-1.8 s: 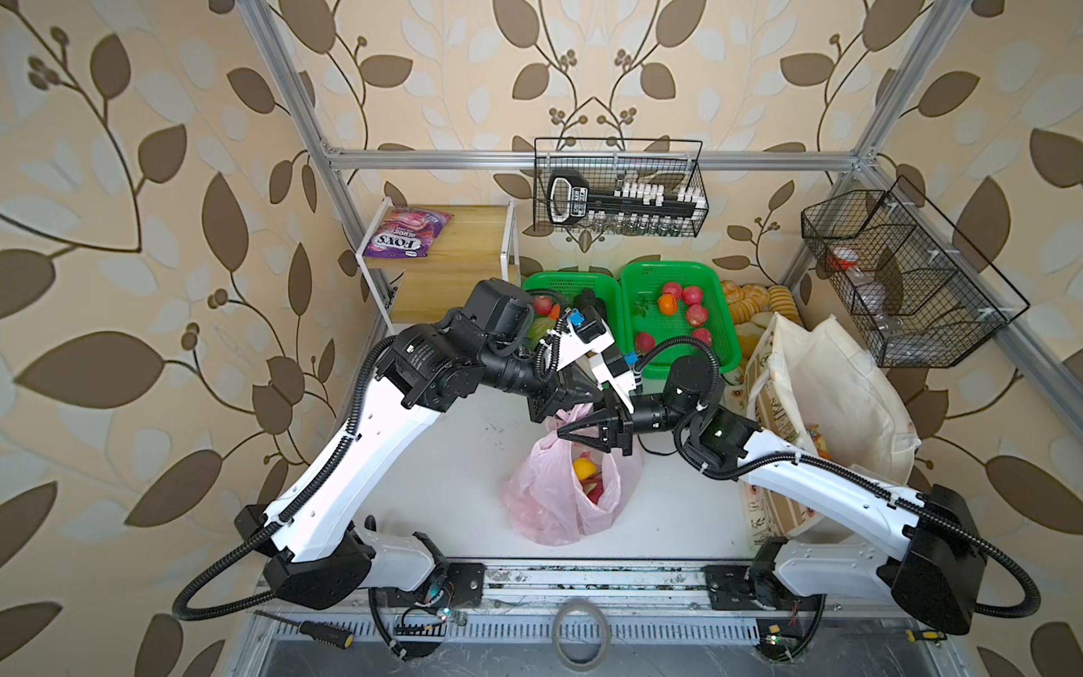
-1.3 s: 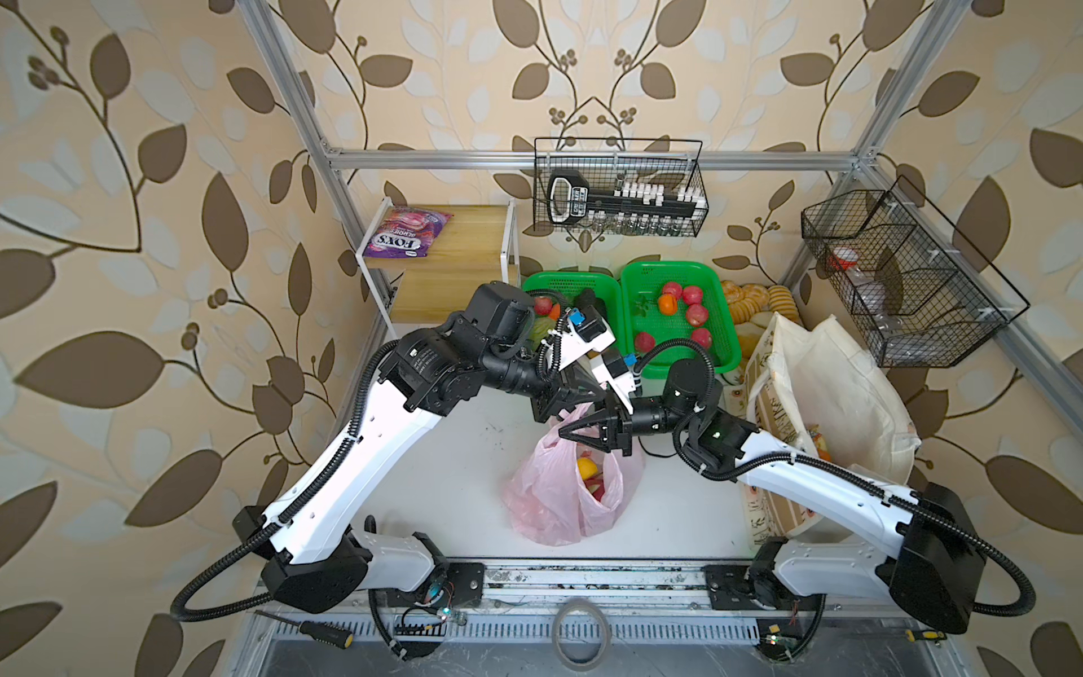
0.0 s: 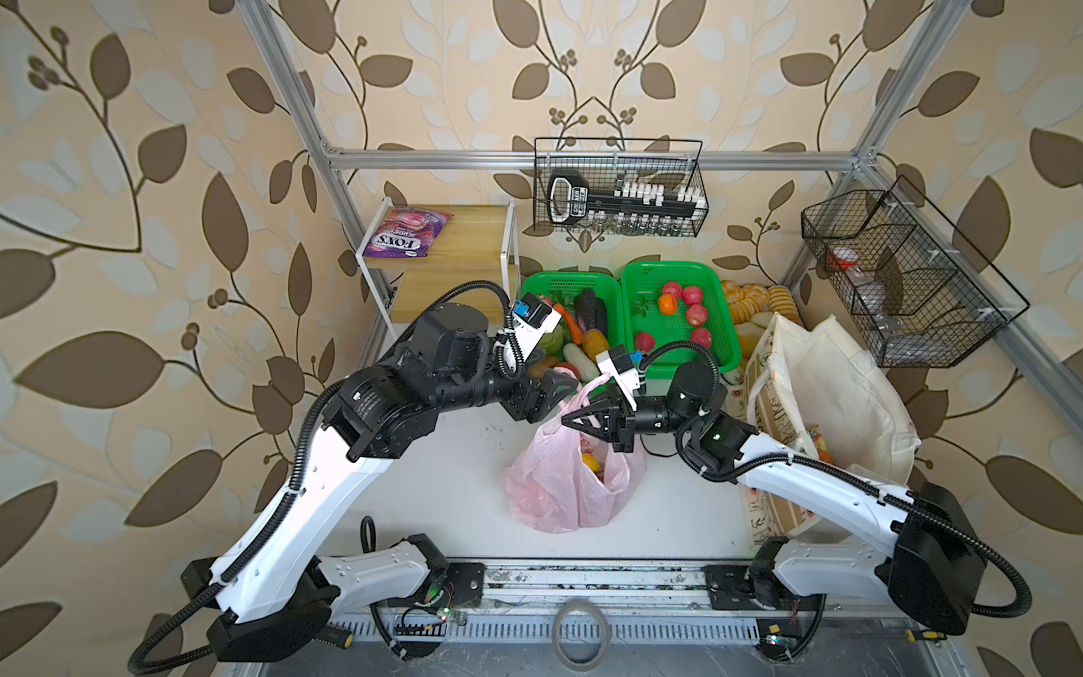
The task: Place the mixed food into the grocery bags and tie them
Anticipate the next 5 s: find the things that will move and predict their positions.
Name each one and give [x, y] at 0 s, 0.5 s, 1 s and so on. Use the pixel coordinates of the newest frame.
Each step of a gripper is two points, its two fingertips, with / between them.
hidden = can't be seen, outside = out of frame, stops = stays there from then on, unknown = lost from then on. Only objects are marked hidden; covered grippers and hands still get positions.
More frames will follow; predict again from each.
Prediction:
robot's left gripper: [547, 356]/[576, 385] [567, 370]/[568, 370] [563, 367]/[564, 368] [549, 373]/[550, 374] [553, 394]/[554, 394] [574, 429]/[575, 430] [578, 430]/[579, 430] [579, 429]/[580, 430] [578, 429]/[580, 431] [580, 433]/[583, 436] [582, 436]/[584, 439]
robot's right gripper: [563, 419]/[562, 417] [562, 409]/[563, 404] [552, 402]/[554, 397] [553, 393]/[555, 391] [557, 395]/[559, 394] [559, 393]/[561, 392] [568, 401]/[572, 397] [575, 404]/[579, 398] [576, 403]/[579, 399] [570, 405]/[575, 399] [565, 405]/[570, 400]

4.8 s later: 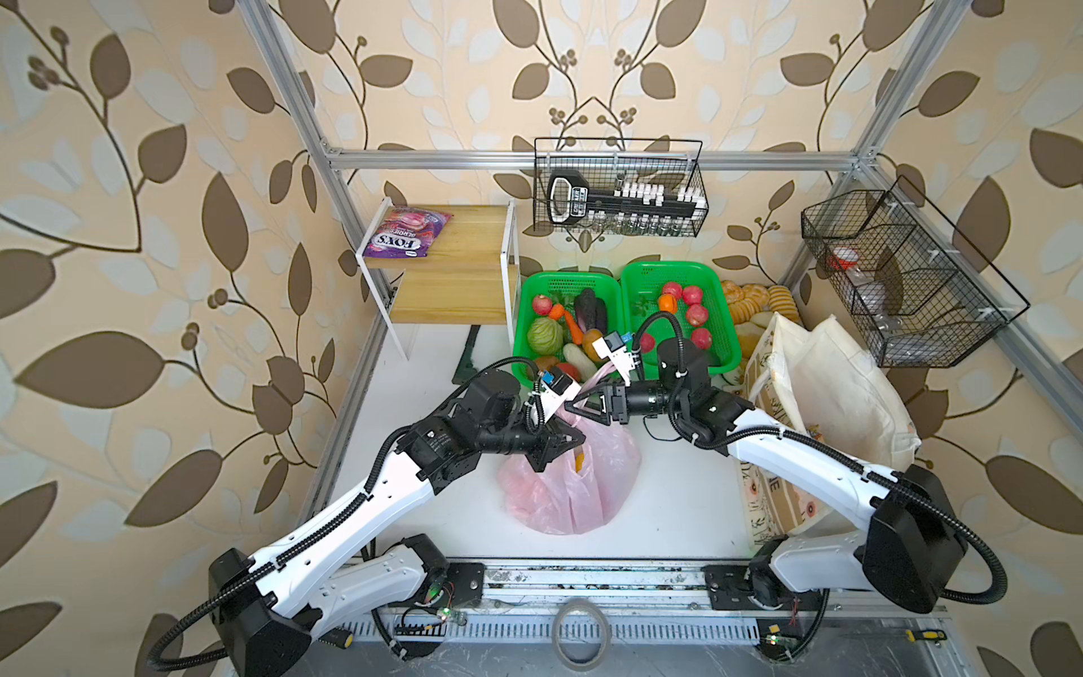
pink plastic bag of food: [570, 472] [570, 470] [571, 465] [571, 465] [573, 465] [573, 465] [572, 464] [570, 461] [565, 456] stops
robot's left gripper: [582, 436]/[584, 439] [575, 435]/[587, 451] [546, 395]/[572, 422] [545, 398]/[568, 420] [560, 407]/[576, 423] [557, 404]/[580, 421] [568, 411]/[581, 422] [566, 417]/[567, 417] [564, 415]/[565, 416] [560, 408]/[561, 408] [561, 398]/[562, 398]
robot's right gripper: [566, 405]/[572, 399] [567, 400]/[567, 400] [566, 396]/[566, 395] [565, 400]/[565, 399] [567, 402]/[567, 402] [572, 398]/[572, 397] [572, 396]/[572, 396] [573, 401]/[578, 392] [587, 420]/[597, 398] [587, 412]/[587, 411] [580, 443]/[580, 442]

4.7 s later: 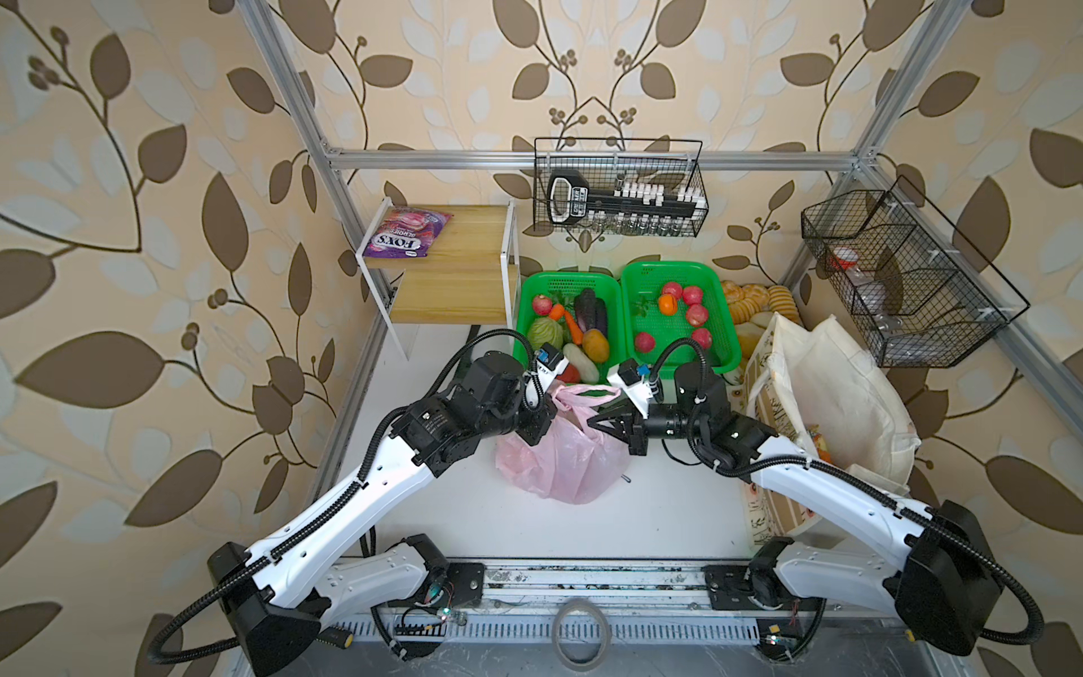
pink plastic bag of food: [563, 449] [572, 454] [586, 461] [582, 472] [585, 468] [580, 460] [574, 460] [581, 458] [581, 456] stops
robot's left gripper: [556, 402]/[557, 402] [564, 402]/[565, 403] [575, 415]/[576, 416] [570, 418]/[571, 419] [570, 418]/[570, 419] [573, 406]/[573, 407] [579, 397]/[580, 398] [573, 399]/[573, 400] stops
robot's right gripper: [588, 421]/[589, 420] [577, 453]/[577, 453] [584, 465]/[584, 457] [602, 428]/[605, 411] [570, 419]/[574, 408] [569, 452]/[573, 437] [550, 466]/[553, 452] [591, 434]/[596, 416] [584, 394]/[588, 389] [571, 406]/[573, 404] [572, 404]/[572, 404]

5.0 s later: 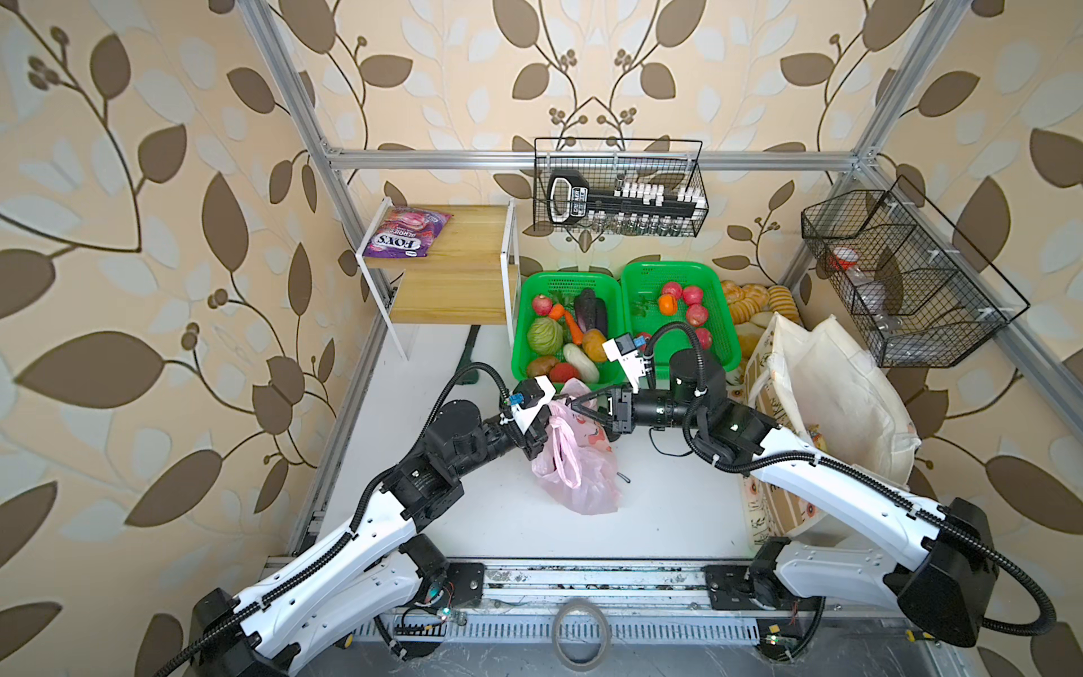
pink plastic bag of food: [575, 452] [574, 459] [576, 455] [579, 451] [579, 449] [579, 448] [574, 450] [568, 453] [570, 452] [564, 449] [550, 442]
robot's left gripper: [569, 398]/[570, 399] [565, 402]/[571, 411] [546, 403]/[563, 432] [575, 402]/[590, 447] [610, 411]/[620, 449] [602, 409]/[603, 410] [527, 408]/[528, 409] [515, 424]/[516, 425] [522, 430]/[523, 430] [511, 428]/[512, 428] [470, 411]/[471, 411]
robot's right gripper: [572, 404]/[572, 404] [576, 398]/[577, 398] [586, 385]/[586, 385] [595, 381]/[595, 381] [596, 379]/[597, 379] [601, 378]/[601, 378] [613, 378]/[614, 378] [602, 397]/[605, 398] [581, 399]/[588, 400] [598, 385]/[598, 385] [641, 380]/[641, 380]

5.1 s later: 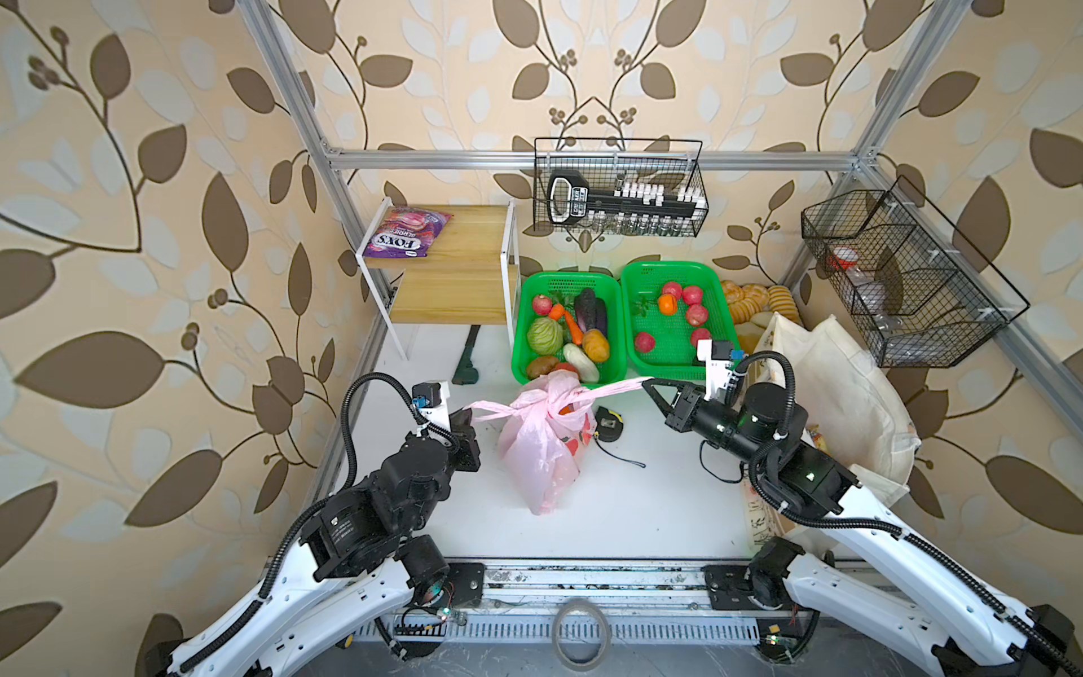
pink plastic bag of food: [547, 440] [552, 468] [552, 471] [552, 471] [552, 471] [553, 469] [553, 461] [552, 461] [541, 472] [534, 481] [532, 483]
robot's left gripper: [467, 410]/[468, 410] [472, 434]/[478, 434] [452, 429]/[499, 432] [459, 417]/[506, 416] [480, 434]/[517, 418] [493, 435]/[509, 423] [488, 421]/[489, 421] [472, 450]/[473, 449] [450, 433]/[451, 433] [414, 454]/[444, 434] [379, 445]/[424, 418]
robot's right gripper: [646, 380]/[646, 380] [636, 410]/[641, 412] [609, 406]/[620, 412] [604, 420]/[617, 423] [607, 425]/[621, 429] [606, 428]/[614, 431] [617, 419]/[618, 419] [633, 444]/[634, 444] [632, 421]/[633, 421] [633, 401]/[651, 398] [542, 464]/[547, 424]

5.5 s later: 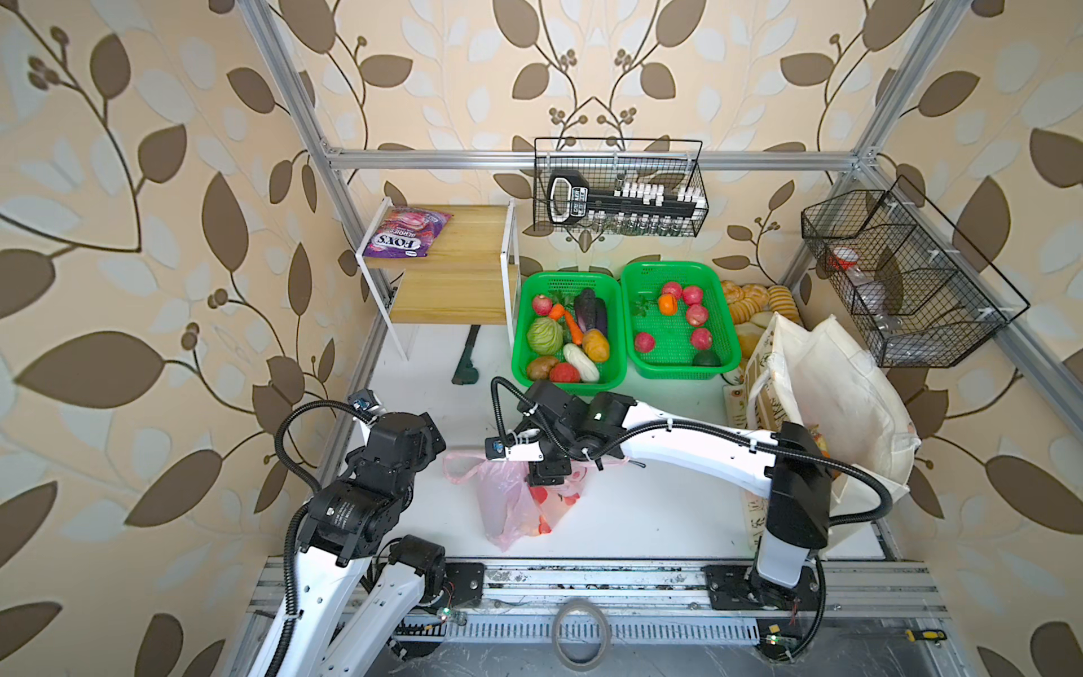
pink plastic bag of food: [531, 484] [533, 458] [620, 369] [784, 319] [827, 369] [829, 402] [823, 407] stops
robot's left gripper: [377, 445]/[425, 421] [379, 443]/[427, 420] [401, 427]/[449, 407] [419, 422]/[466, 405] [421, 421]/[467, 404] [422, 419]/[469, 403] stops
robot's right gripper: [528, 478]/[524, 438] [526, 453]/[526, 451] [637, 334]/[638, 333] [842, 295]/[844, 296] [857, 388]/[858, 388] [858, 418]/[860, 419] [829, 397]/[857, 407] [810, 411]/[831, 419] [808, 388]/[838, 401] [793, 390]/[809, 396] [782, 399]/[804, 408]

